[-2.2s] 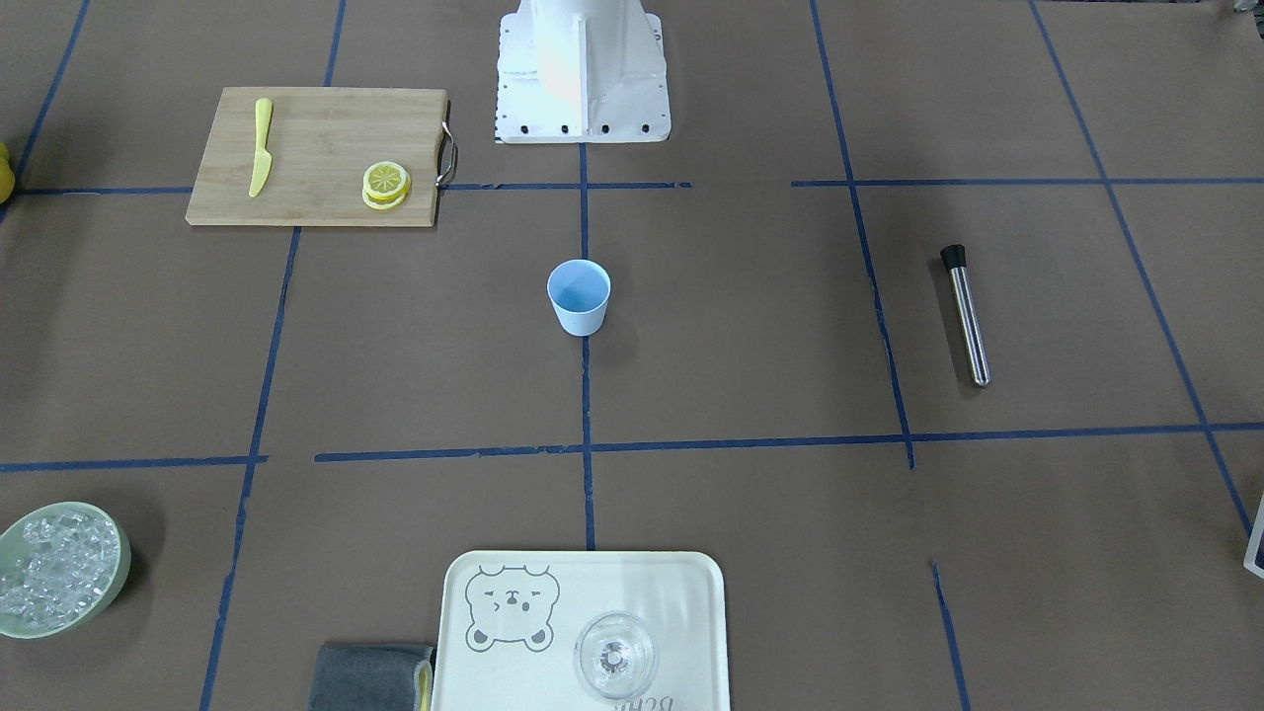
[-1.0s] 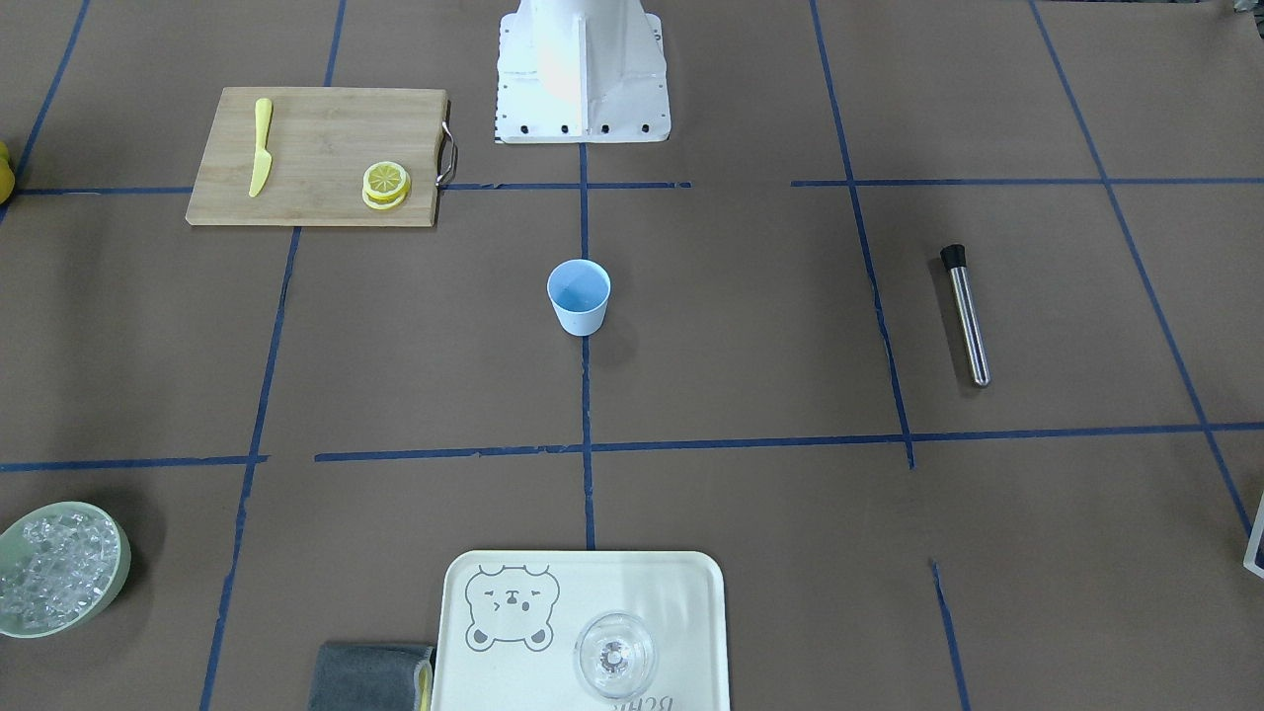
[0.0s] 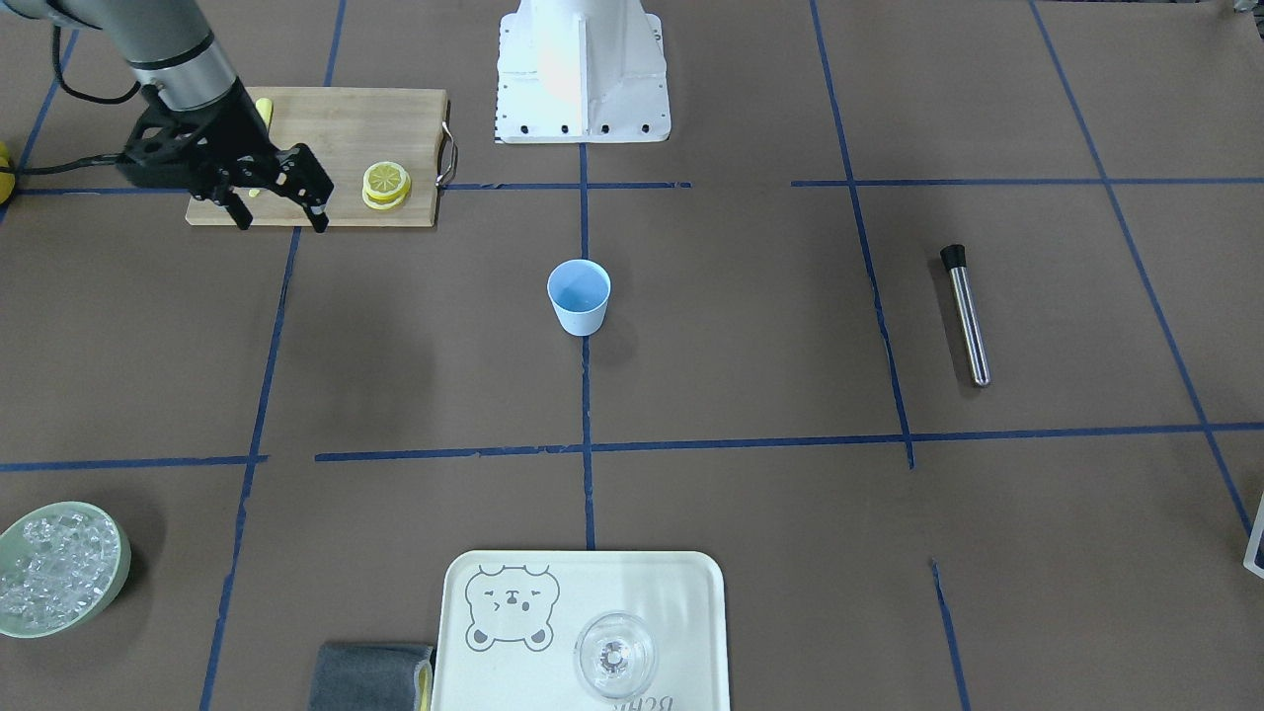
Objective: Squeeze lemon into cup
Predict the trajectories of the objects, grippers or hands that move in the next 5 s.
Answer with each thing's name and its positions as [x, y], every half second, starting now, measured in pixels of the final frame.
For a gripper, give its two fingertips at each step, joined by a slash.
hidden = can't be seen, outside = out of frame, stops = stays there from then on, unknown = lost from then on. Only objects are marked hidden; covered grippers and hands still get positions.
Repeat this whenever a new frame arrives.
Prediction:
robot's right gripper: [322, 232]/[252, 230] [393, 195]/[329, 193] [418, 180]/[355, 179] [417, 181]/[355, 180] [417, 186]/[356, 186] [418, 189]/[358, 189] [414, 191]/[354, 190] [411, 194]/[355, 193] stops

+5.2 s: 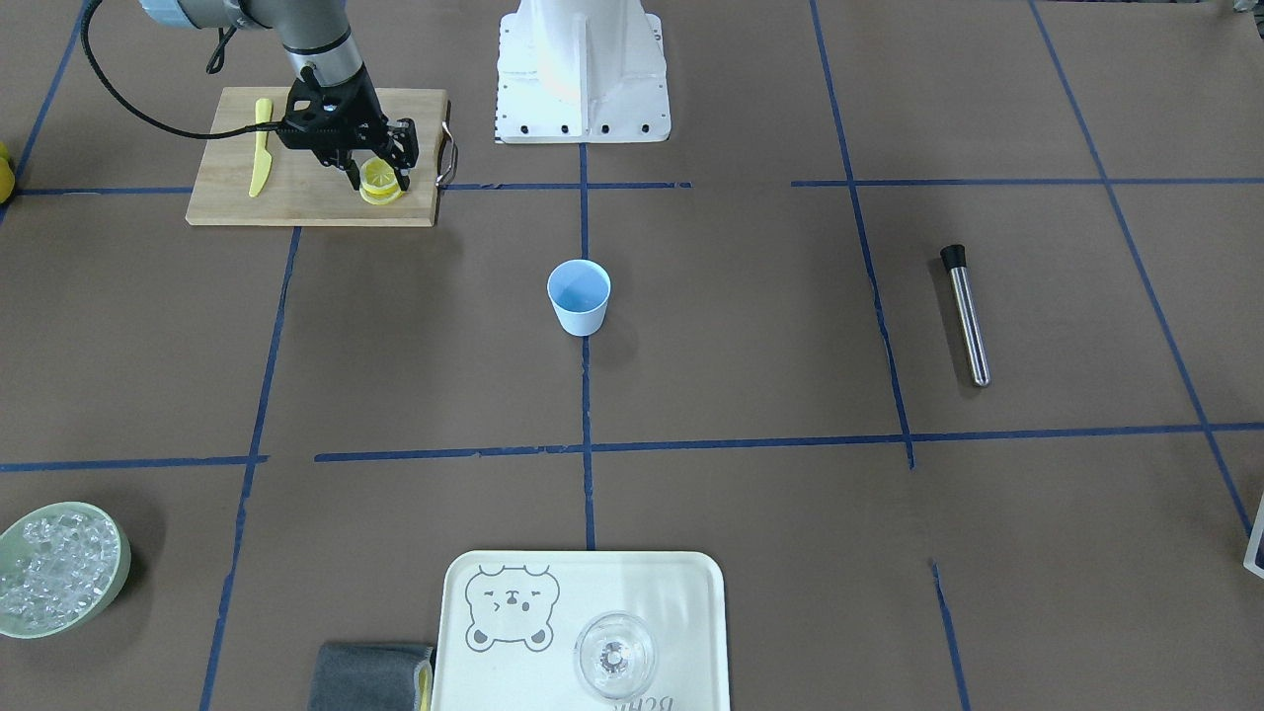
yellow lemon slice: [377, 176] [373, 179] [369, 182] [365, 186] [439, 221] [514, 257] [573, 286] [579, 290] [581, 287] [580, 294] [579, 300]
robot's right gripper: [404, 190]/[362, 190] [402, 188]/[362, 188] [394, 195]/[353, 194] [395, 201]/[352, 196] [479, 202]/[432, 196] [552, 255]/[504, 249] [602, 302]/[556, 296] [603, 302]/[556, 296] [606, 294]/[560, 288] stops

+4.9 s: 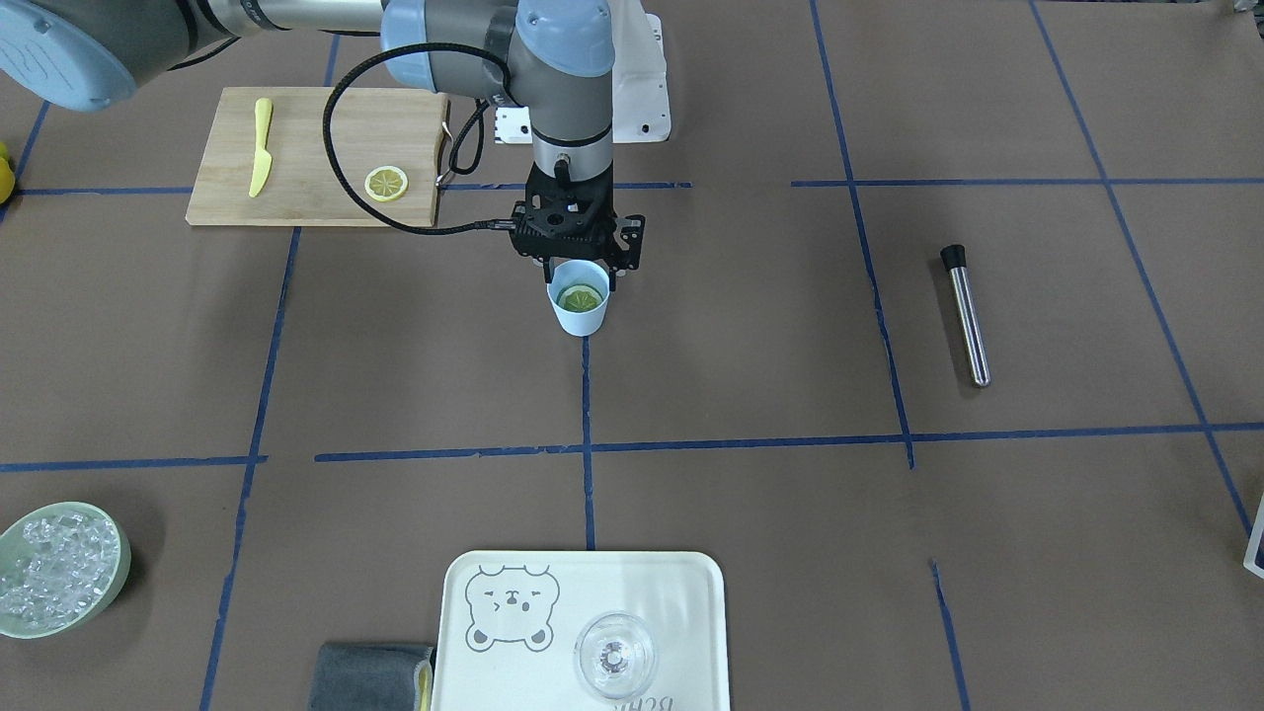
robot's left gripper: outside outside outside/[1250, 273] [1181, 281]/[1101, 271] [1079, 290]/[1008, 279] [1032, 314]/[965, 303] [1019, 327]/[954, 317] [1004, 334]/[941, 324] [1007, 332]/[944, 323] [1004, 331]/[947, 324] [980, 331]/[959, 329]
robot's right gripper: [611, 288]/[554, 282] [605, 271]/[535, 265] [521, 272]/[443, 272] [358, 304]/[270, 313] [175, 334]/[79, 348] [62, 326]/outside [43, 322]/outside stops

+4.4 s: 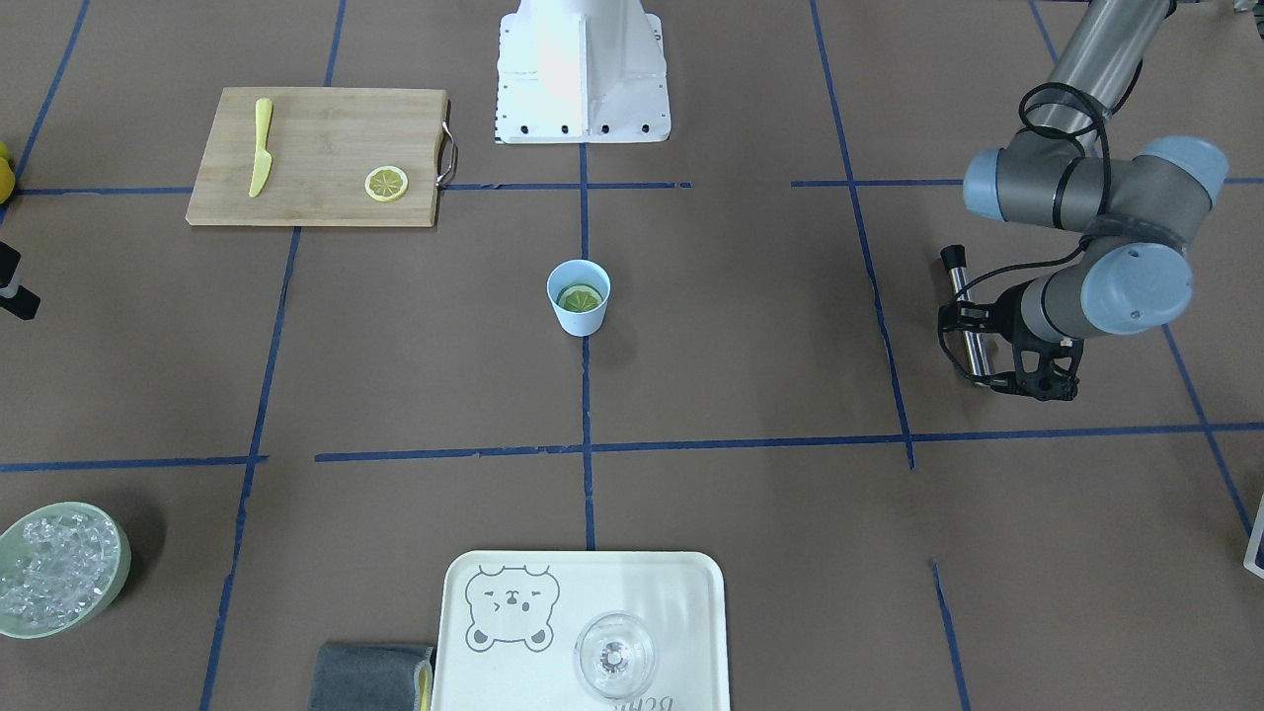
steel muddler with black tip: [966, 314] [971, 315] [975, 315] [973, 300] [970, 285] [961, 269] [853, 240] [796, 217] [741, 195] [689, 191] [639, 205]
robot's left gripper: [1006, 331]/[946, 324] [985, 331]/[956, 328] [987, 331]/[967, 328] [1029, 341]/[1005, 337] [1045, 359]/[1015, 356] [973, 282]/[940, 275] [863, 255]/[832, 244] [814, 246]/[783, 230] [764, 210]/[733, 191] [704, 190]/[674, 175] [652, 212]/[625, 201]
robot's right gripper: [36, 315]/outside [36, 315]/outside [37, 312]/outside [40, 312]/outside [58, 311]/outside [64, 312]/outside [59, 318]/outside [37, 315]/outside outside outside outside

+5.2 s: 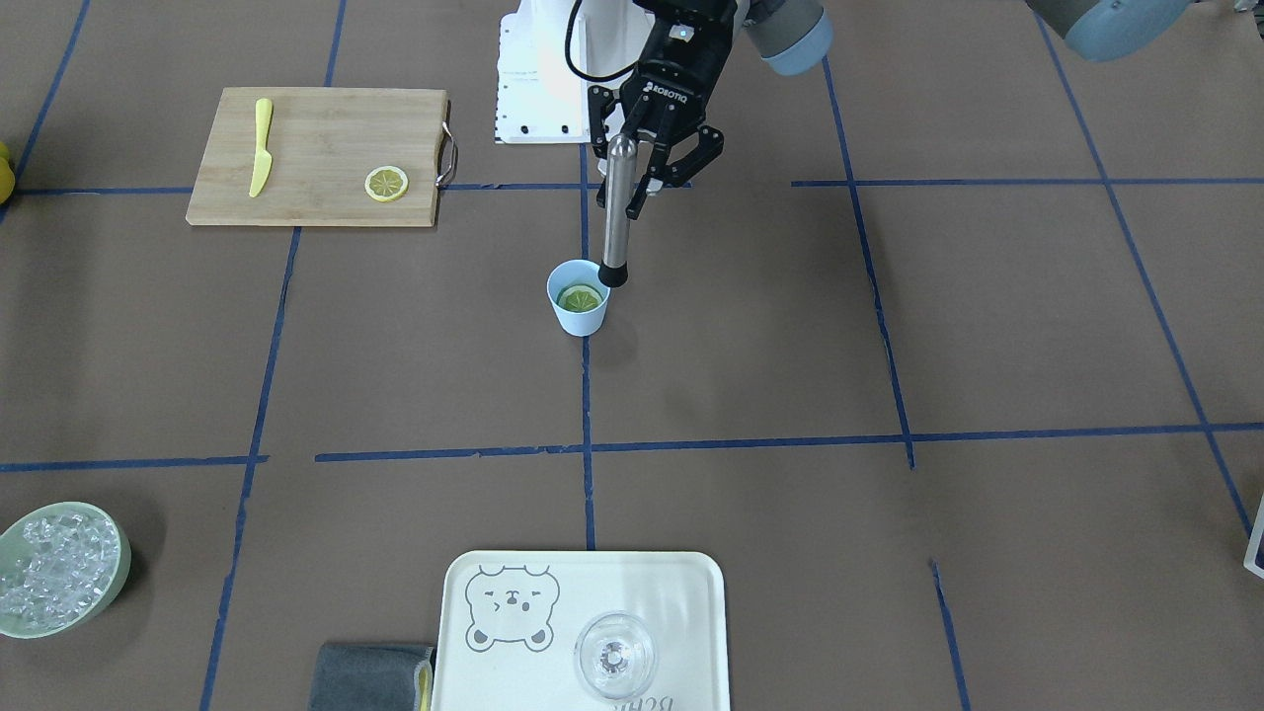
steel muddler with black tip: [618, 211] [598, 225] [579, 238] [577, 245] [576, 252] [575, 258] [574, 260] [573, 256] [570, 239] [578, 223] [606, 221]
robot's left gripper: [628, 218]/[603, 208] [597, 238]/[574, 228] [587, 242]/[565, 232] [584, 251]/[562, 241] [583, 261]/[562, 251] [581, 261]/[560, 251] [582, 265]/[563, 256] [582, 265]/[563, 256] [575, 241]/[554, 231] [576, 217]/[554, 205] [617, 233]/[593, 220]

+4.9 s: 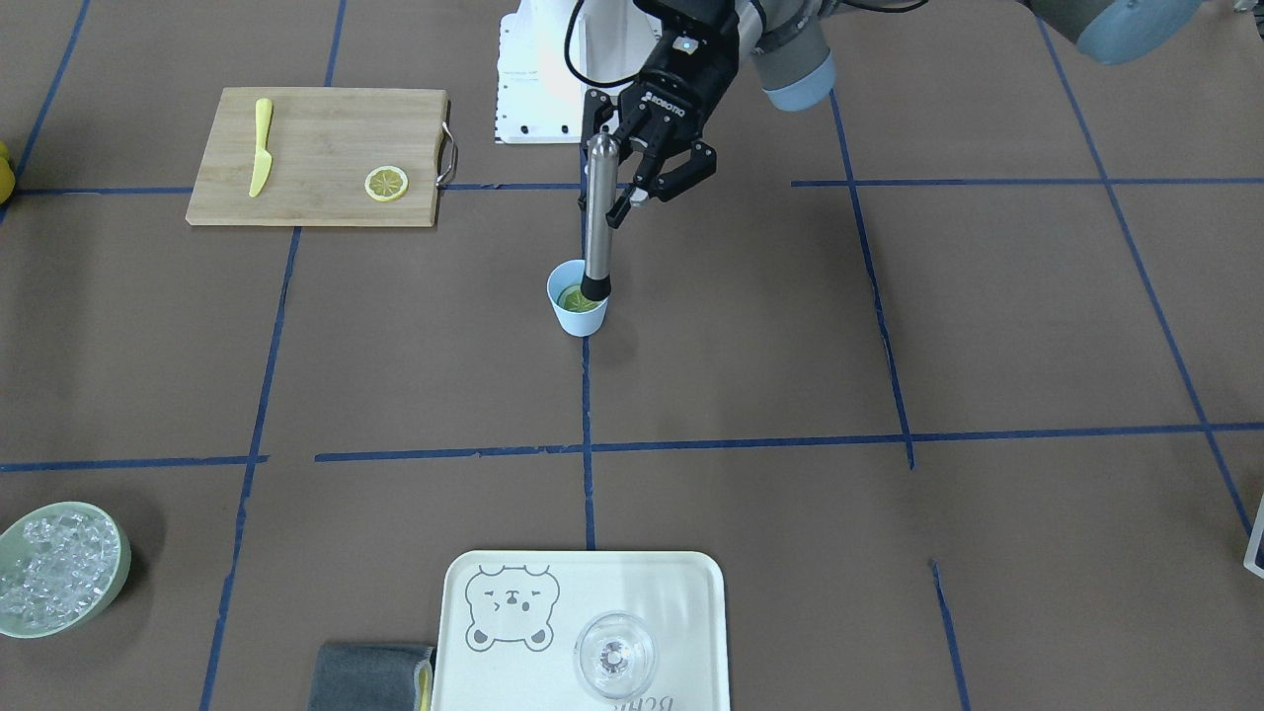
steel muddler with black tip: [598, 219] [658, 231] [730, 238] [822, 237] [914, 235] [940, 246] [957, 258] [971, 274] [984, 289] [991, 298] [991, 300]
robot's left gripper: [608, 224]/[584, 211] [687, 264]/[663, 249] [726, 247]/[702, 234] [831, 244]/[806, 237] [924, 229]/[898, 229] [951, 256]/[927, 259] [970, 280]/[947, 281] [979, 272]/[959, 273] [996, 301]/[976, 301] [1004, 311]/[984, 312] [1006, 314]/[982, 315]

